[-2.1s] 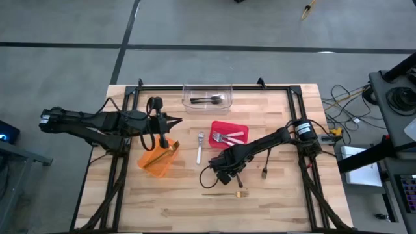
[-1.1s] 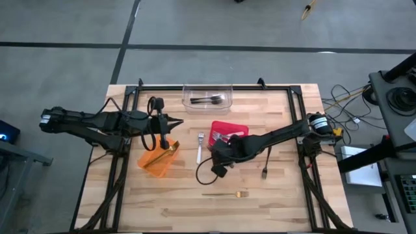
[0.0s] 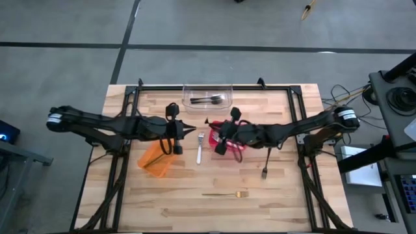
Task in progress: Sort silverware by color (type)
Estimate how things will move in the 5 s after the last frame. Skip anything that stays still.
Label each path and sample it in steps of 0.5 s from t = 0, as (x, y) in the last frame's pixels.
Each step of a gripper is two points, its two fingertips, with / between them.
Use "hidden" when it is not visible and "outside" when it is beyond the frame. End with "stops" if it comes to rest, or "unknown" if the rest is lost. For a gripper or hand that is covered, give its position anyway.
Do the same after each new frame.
black fork: (208, 124) (214, 114) (215, 113) (216, 113) (215, 112) (210, 115) (208, 128) (212, 129) (214, 128) (216, 124) (218, 118)
robot's left gripper: (196, 127)/(196, 128) (206, 122)/(206, 124) (212, 114)/(214, 121) (215, 112)/(217, 115) (215, 111)/(215, 111) (205, 114)/(205, 114) (203, 129)/(203, 129) (212, 131)/(212, 131) (212, 130)/(212, 130) (212, 120)/(213, 125) (211, 105)/(213, 113)
robot's right gripper: (210, 124)/(210, 124) (215, 113)/(215, 113) (215, 112)/(215, 112) (215, 112)/(215, 112) (215, 112)/(216, 110) (217, 119)/(221, 112) (222, 131)/(223, 123) (221, 130)/(222, 122) (222, 123)/(222, 123) (224, 118)/(224, 118) (232, 106)/(232, 106)

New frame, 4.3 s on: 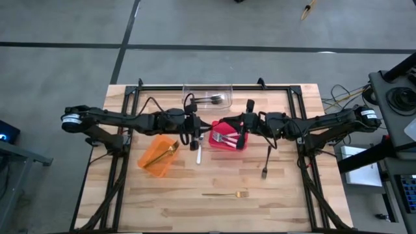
black fork: (215, 126) (218, 120) (220, 115) (222, 109) (222, 109) (222, 109) (221, 109) (221, 109) (217, 103) (213, 97) (211, 96)
robot's left gripper: (212, 126)/(213, 127) (209, 108)/(210, 116) (217, 106)/(220, 114) (220, 107)/(222, 114) (220, 107)/(222, 112) (221, 107)/(223, 112) (221, 107)/(223, 111) (222, 108)/(222, 108) (220, 106)/(220, 106) (212, 96)/(212, 96) (208, 90)/(208, 90)
robot's right gripper: (223, 120)/(223, 120) (230, 109)/(230, 109) (228, 105)/(229, 105) (229, 105)/(229, 104) (229, 105)/(229, 104) (228, 104)/(228, 104) (227, 105)/(227, 105) (227, 105)/(227, 104) (227, 104)/(232, 100) (236, 100)/(241, 95) (239, 95)/(244, 89)

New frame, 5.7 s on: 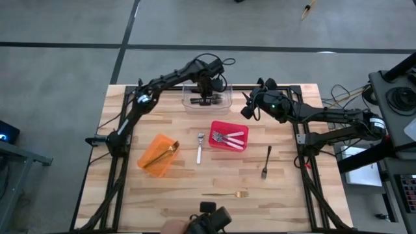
black fork: (209, 96) (210, 97) (211, 99) (210, 103) (210, 104) stops
robot's left gripper: (209, 96)/(209, 96) (212, 99)/(212, 99) (213, 102)/(213, 102) (213, 105)/(213, 105) (212, 107)/(212, 107) (211, 106)/(211, 107) (211, 104)/(211, 104) (207, 112)/(207, 112) (201, 117)/(201, 117) (199, 129)/(199, 129) (200, 154)/(200, 154)
robot's right gripper: (243, 92)/(247, 87) (243, 92)/(247, 87) (243, 93)/(247, 87) (243, 93)/(247, 88) (243, 93)/(247, 88) (243, 93)/(247, 88) (242, 94)/(246, 89) (235, 110)/(238, 106) (235, 133)/(238, 130) (231, 156)/(234, 152) (238, 177)/(239, 170)

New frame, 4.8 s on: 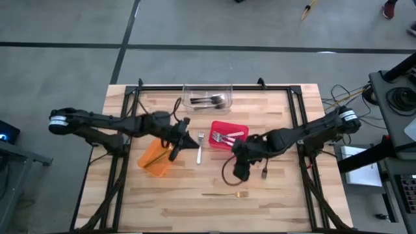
gold fork: (226, 194) (226, 194) (226, 194) (226, 194) (226, 194) (226, 194) (226, 194) (226, 194) (226, 194) (226, 194) (222, 186)
robot's left gripper: (199, 147)/(199, 147) (200, 165)/(200, 165) (212, 186)/(212, 186) (218, 189)/(218, 189) (226, 192)/(226, 192) (228, 199)/(228, 200) (231, 192)/(230, 199) (230, 190)/(230, 197) (230, 189)/(229, 196) (229, 191)/(229, 193) (228, 192)/(228, 192)
robot's right gripper: (235, 166)/(237, 160) (243, 188)/(243, 181) (251, 201)/(252, 194) (252, 203)/(252, 195) (250, 200)/(250, 193) (249, 200)/(250, 192) (249, 200)/(250, 192) (249, 200)/(250, 192) (248, 198)/(249, 191) stops

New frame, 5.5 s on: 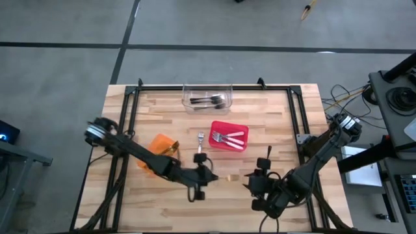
gold fork: (218, 178) (193, 153) (181, 143) (177, 144) (174, 145) (171, 147) (168, 148) stops
robot's left gripper: (219, 178)/(219, 178) (195, 153)/(195, 154) (181, 142)/(181, 143) (173, 142)/(173, 143) (172, 144)/(173, 144) (171, 144)/(172, 145) (169, 146)/(169, 147) stops
robot's right gripper: (244, 184)/(245, 176) (235, 164)/(236, 157) (219, 157)/(219, 149) (217, 155)/(217, 148) (222, 143)/(222, 136) (227, 137)/(229, 130) stops

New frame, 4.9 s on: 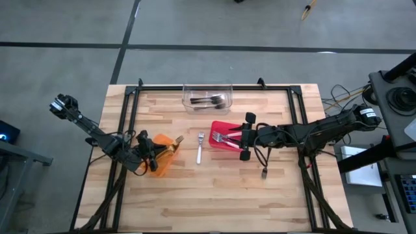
robot's left gripper: (167, 147)/(167, 147) (165, 148)/(165, 149) (164, 150)/(165, 151) (164, 150)/(165, 151) (167, 150)/(167, 151) (175, 147)/(175, 149) (183, 141)/(183, 142) stops
robot's right gripper: (227, 137)/(228, 130) (227, 137)/(228, 130) (227, 137)/(228, 130) (227, 137)/(228, 130) (227, 137)/(228, 130) (230, 132)/(233, 126) (242, 144)/(246, 139) (259, 152)/(264, 149) (268, 155)/(273, 153) stops

